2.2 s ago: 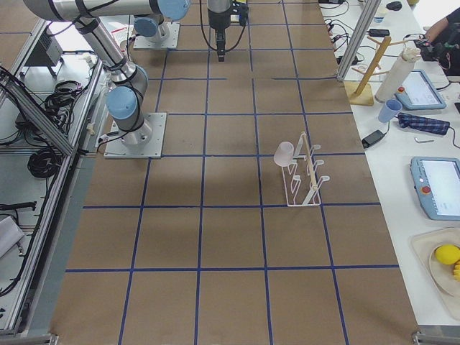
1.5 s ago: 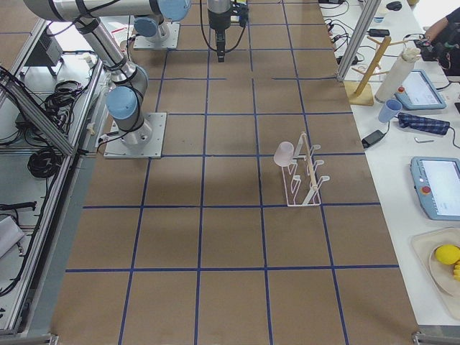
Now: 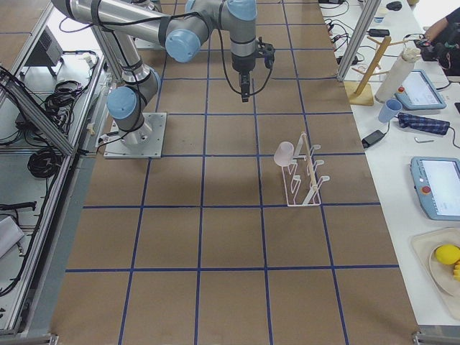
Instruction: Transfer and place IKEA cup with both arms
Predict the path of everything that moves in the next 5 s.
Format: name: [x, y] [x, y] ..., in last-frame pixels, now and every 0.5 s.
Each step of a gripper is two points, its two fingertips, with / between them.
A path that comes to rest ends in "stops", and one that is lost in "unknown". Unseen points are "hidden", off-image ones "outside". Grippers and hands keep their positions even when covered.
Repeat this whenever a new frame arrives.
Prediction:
robot's right gripper: [244, 83]/[245, 100] [254, 108]/[259, 126] [266, 123]/[274, 140] [274, 134]/[283, 151] [275, 137]/[285, 154] [277, 139]/[286, 156] [280, 141]/[289, 158] stops

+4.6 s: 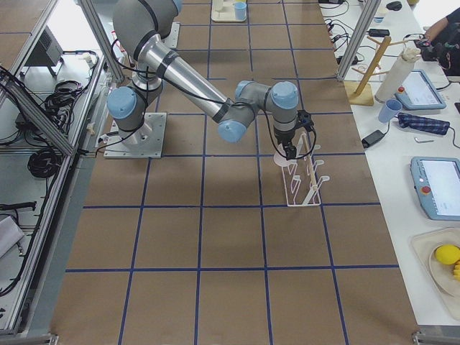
pale pink cup: [284, 154] [284, 154] [283, 154] [285, 151] [288, 147] [278, 125] [269, 104] [258, 71] [245, 29] hidden hidden
robot's left gripper: outside outside outside outside outside outside outside outside outside [239, 1]/outside [239, 1]/outside
robot's right gripper: [281, 144]/[289, 159] [281, 145]/[288, 159] [282, 146]/[288, 158] [284, 144]/[291, 156] [286, 139]/[293, 151] [281, 127]/[288, 139] [271, 99]/[276, 111] [254, 57]/[255, 69] [248, 19]/[245, 33] outside/[245, 4] outside

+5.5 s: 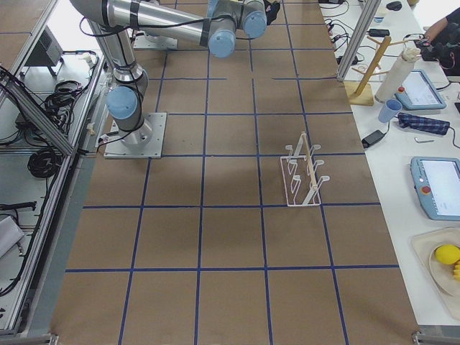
robot's left gripper: [241, 0]/outside outside [244, 0]/outside outside outside outside outside outside outside [242, 9]/[242, 8] [232, 7]/[232, 7]
robot's right gripper: outside outside outside outside outside outside outside outside outside/[256, 6] [274, 6]/[259, 24] [257, 31]/[244, 50]

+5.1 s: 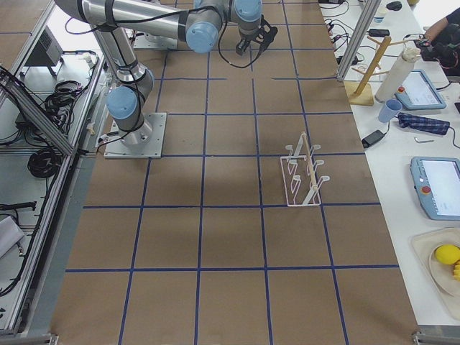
robot's left gripper: [231, 6]/[232, 6] outside outside outside [218, 1]/[218, 1] [218, 1]/[218, 2] [218, 3]/[218, 3] [217, 5]/[217, 5] [216, 6]/[216, 6] [217, 5]/[216, 6] outside
robot's right gripper: [255, 33]/[243, 52] [238, 48]/[229, 63] [232, 51]/[227, 64] stops

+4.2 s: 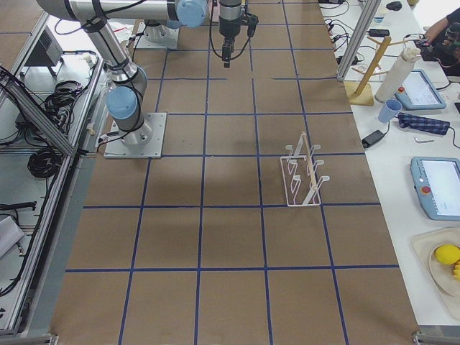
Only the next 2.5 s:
robot's left gripper: [216, 6]/[216, 6] [218, 1]/[217, 4] outside outside outside outside

